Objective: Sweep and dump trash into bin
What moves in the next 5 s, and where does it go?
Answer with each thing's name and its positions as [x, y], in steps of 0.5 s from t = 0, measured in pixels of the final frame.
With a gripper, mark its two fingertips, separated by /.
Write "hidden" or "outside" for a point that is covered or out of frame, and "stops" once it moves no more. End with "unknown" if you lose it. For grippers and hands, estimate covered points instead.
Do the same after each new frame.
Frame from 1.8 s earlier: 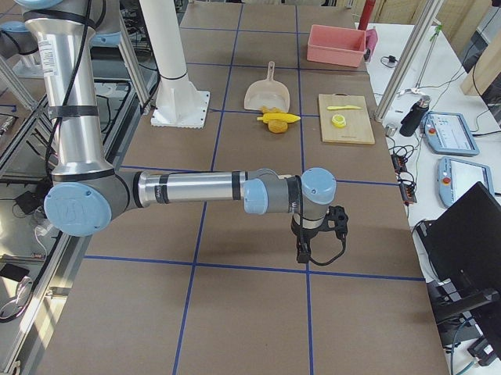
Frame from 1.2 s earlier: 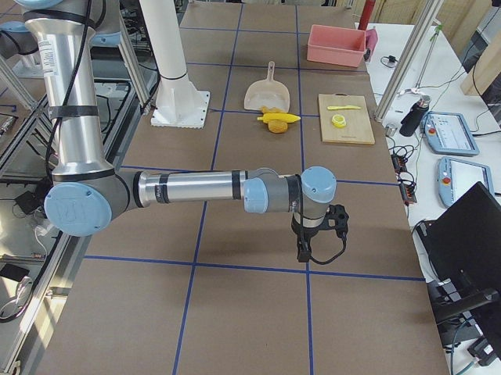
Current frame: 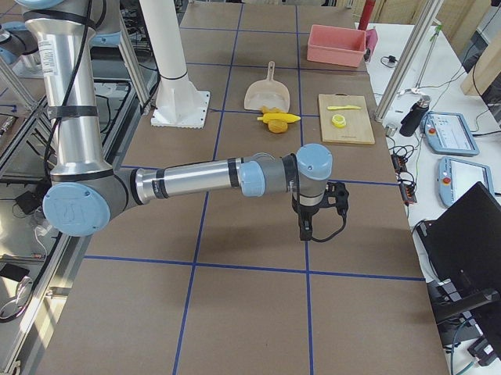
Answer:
beige hand brush with black bristles: hidden [261, 180] [261, 180] [261, 180] [261, 180] [261, 180] [264, 177] [270, 171] [277, 155] [280, 140] [275, 136]
robot's left gripper: outside/[283, 2] outside outside [284, 5]/[277, 11] [286, 19]/[276, 24] [283, 35]/[271, 39] [284, 43]/[268, 46] [287, 51]/[272, 53] [284, 59]/[269, 62] [281, 62]/[266, 64] [278, 64]/[263, 66]
robot's right gripper: [301, 214]/[303, 241] [289, 177]/[290, 200] [270, 167]/[272, 186] [257, 165]/[258, 183] [244, 170]/[244, 188] [238, 172]/[238, 188] [238, 179]/[238, 185] [243, 174]/[243, 179] [254, 155]/[255, 160] [256, 138]/[256, 142] [249, 133]/[250, 137]

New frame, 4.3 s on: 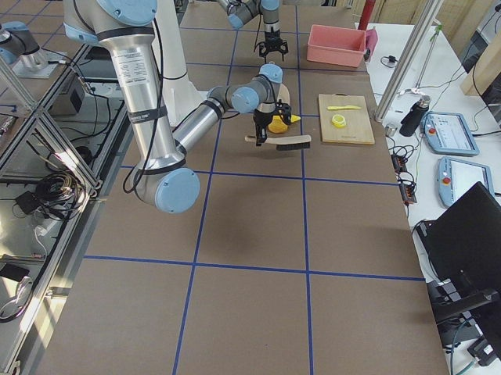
beige hand brush with black bristles: [282, 141] [277, 138] [273, 134] [273, 128] [272, 123] [271, 117] [270, 111] [270, 104] [270, 98] [263, 102] [255, 106]
yellow corn cob: [279, 118] [279, 118] [279, 118] [279, 116] [278, 111] [275, 105] [273, 101] stops
round orange-brown potato: [278, 126] [278, 126] [278, 126] [276, 123] [272, 118] [268, 112] [263, 107] [260, 107] stops
tan ginger root: hidden hidden [271, 110] [271, 109] [271, 105] [271, 100] [270, 95] stops
robot's right gripper: [258, 144]/[258, 149] [251, 134]/[252, 137] [248, 134]/[249, 137] [251, 131]/[252, 134] [252, 123]/[253, 126] [250, 117]/[251, 120] [250, 110]/[251, 114] [250, 104]/[250, 108] [249, 98]/[250, 103] [248, 96]/[248, 101] [240, 102]/[239, 106]

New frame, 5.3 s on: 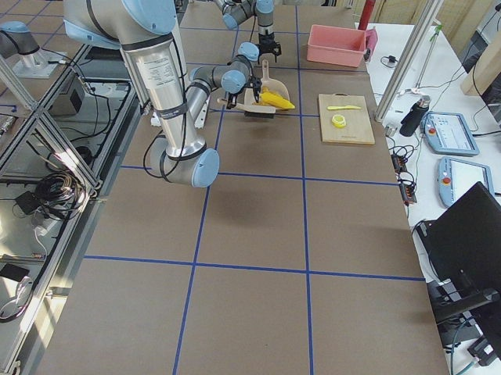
beige hand brush with black bristles: [250, 109] [248, 106] [245, 103] [250, 102] [253, 98] [256, 96] [258, 94] [261, 93] [266, 100] [277, 120] [288, 139]
robot's left gripper: [275, 63]/[260, 65] [275, 62]/[259, 64] [275, 63]/[259, 65] [275, 63]/[259, 65] [275, 64]/[259, 65] [275, 64]/[260, 65] [275, 64]/[260, 66] [274, 65]/[259, 67] [272, 65]/[257, 67] [267, 68]/[256, 69] [262, 70]/[262, 70]
robot's right gripper: [230, 104]/[230, 109] [217, 106]/[217, 110] [225, 99]/[225, 103] [229, 98]/[229, 102] [233, 95]/[233, 99] [235, 88]/[235, 92] [236, 88]/[236, 92] [237, 88]/[237, 93] [245, 99]/[245, 104] [256, 118]/[255, 123] [263, 137]/[263, 141]

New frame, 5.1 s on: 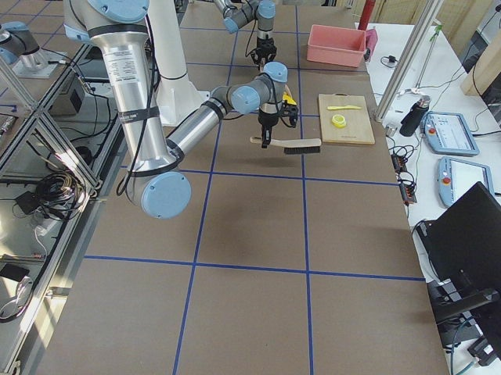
beige hand brush with black bristles: [291, 145] [283, 170] [276, 195] [270, 214] [264, 229] [263, 230] stops
beige dustpan: [270, 90] [272, 88] [274, 86] [291, 68] [310, 45] [317, 33] [323, 20] [326, 16] [326, 16] [326, 16] [317, 26]
yellow corn cob: [280, 97] [283, 94] [285, 92] [302, 72] [321, 49] [327, 36] [333, 24] [335, 27] [335, 39] [336, 44] [337, 46]
round orange-brown potato: hidden hidden [263, 91] [281, 74] [303, 53] [311, 42] [319, 30] [322, 32] [324, 41] [325, 42] hidden
tan ginger root: hidden hidden [279, 83] [295, 65] [314, 43] [318, 31] [322, 19] [330, 21] [339, 32] [349, 44] [352, 49]
robot's left gripper: [262, 70]/[262, 70] [262, 70]/[262, 70] [264, 66]/[264, 66] [273, 53]/[273, 53] [288, 28]/[287, 29] [297, 10]/[296, 10] outside outside outside outside outside
robot's right gripper: [264, 142]/[264, 147] [258, 167]/[258, 172] [248, 195]/[248, 200] [239, 222]/[239, 228] [238, 225]/[237, 231] [235, 225]/[234, 231] [234, 227]/[233, 233] [233, 226]/[233, 232] [234, 224]/[233, 233] [239, 216]/[237, 238] [256, 219]/[254, 243]

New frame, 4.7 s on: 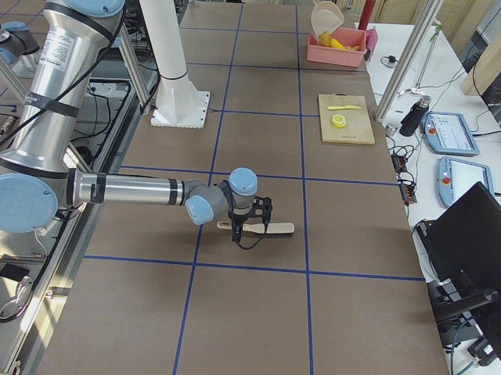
beige dustpan: [326, 16] [309, 34] [292, 51] [275, 69] [271, 75] [267, 81] [265, 84] [265, 86] stops
robot's left gripper: outside outside [302, 8]/[302, 8] [282, 42]/[282, 42] [274, 59]/[274, 59] [273, 62]/[271, 61] [280, 60]/[264, 56] [297, 38]/[282, 38] [305, 8]/[295, 14] outside/[291, 5] outside
robot's right gripper: [246, 214]/[244, 237] [266, 227]/[265, 251] [277, 241]/[273, 267] [283, 237]/[279, 263] [281, 230]/[276, 255] [269, 243]/[265, 269] [271, 243]/[266, 271] [274, 235]/[268, 263] [272, 236]/[266, 264] [269, 239]/[262, 267] [268, 241]/[260, 269]

